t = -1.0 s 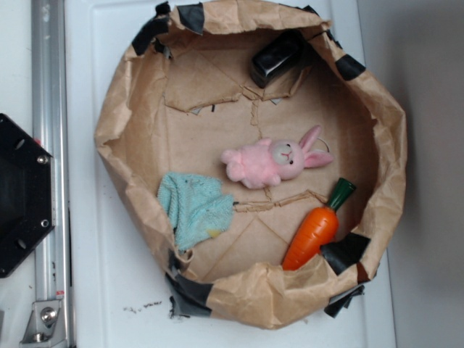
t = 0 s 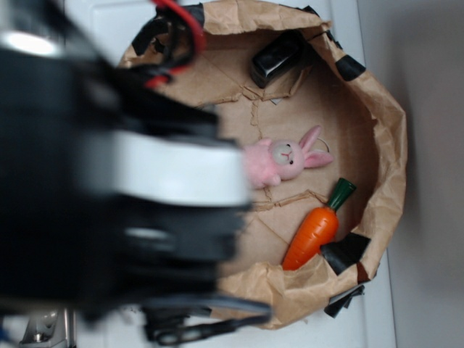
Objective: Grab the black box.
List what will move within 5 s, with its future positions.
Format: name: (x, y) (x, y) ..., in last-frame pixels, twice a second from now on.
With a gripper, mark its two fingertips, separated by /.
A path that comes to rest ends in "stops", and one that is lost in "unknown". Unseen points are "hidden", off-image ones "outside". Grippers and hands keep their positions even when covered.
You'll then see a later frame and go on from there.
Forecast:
robot's right gripper: (160, 155)/(183, 253) (248, 140)/(281, 214) (241, 81)/(277, 143) (220, 78)/(269, 127) (232, 76)/(279, 130) (253, 75)/(297, 125) (252, 74)/(296, 125) (252, 74)/(296, 124) (236, 83)/(278, 132) (234, 71)/(277, 119) (242, 52)/(286, 99)

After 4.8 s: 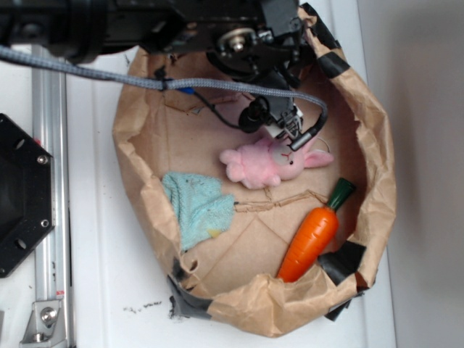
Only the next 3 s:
robot's right gripper: (236, 60)/(279, 108) (252, 45)/(296, 91) (253, 33)/(296, 79) (259, 42)/(291, 77) (263, 45)/(289, 73) (260, 52)/(285, 83) (261, 136)/(273, 184)

